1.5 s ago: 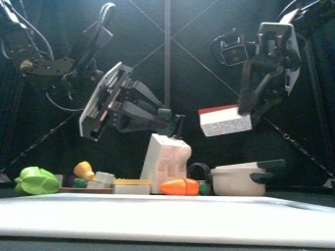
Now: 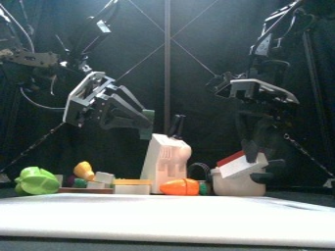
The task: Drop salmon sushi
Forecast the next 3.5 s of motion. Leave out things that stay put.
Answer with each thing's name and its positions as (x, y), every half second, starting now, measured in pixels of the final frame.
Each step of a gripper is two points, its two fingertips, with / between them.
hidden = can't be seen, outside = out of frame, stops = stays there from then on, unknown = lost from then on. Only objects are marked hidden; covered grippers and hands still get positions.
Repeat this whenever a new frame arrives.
red-topped white sushi block: (242, 164) (249, 173) (253, 179) (208, 182) (187, 184) (176, 183) (169, 181) (165, 180)
small green block: (147, 124) (141, 114) (131, 109) (130, 111) (128, 113) (127, 114) (125, 116) (125, 116)
left gripper: (151, 125)/(152, 122) (144, 113)/(146, 112) (135, 108)/(137, 106) (133, 109)/(136, 107) (132, 111)/(134, 110) (131, 113)/(133, 111) stops
right gripper: (250, 162)/(263, 160) (252, 173)/(274, 175) (252, 183)/(278, 184) (203, 189)/(232, 192) (175, 191)/(211, 198) (163, 190)/(202, 199) (154, 188)/(197, 198) (149, 187)/(194, 198)

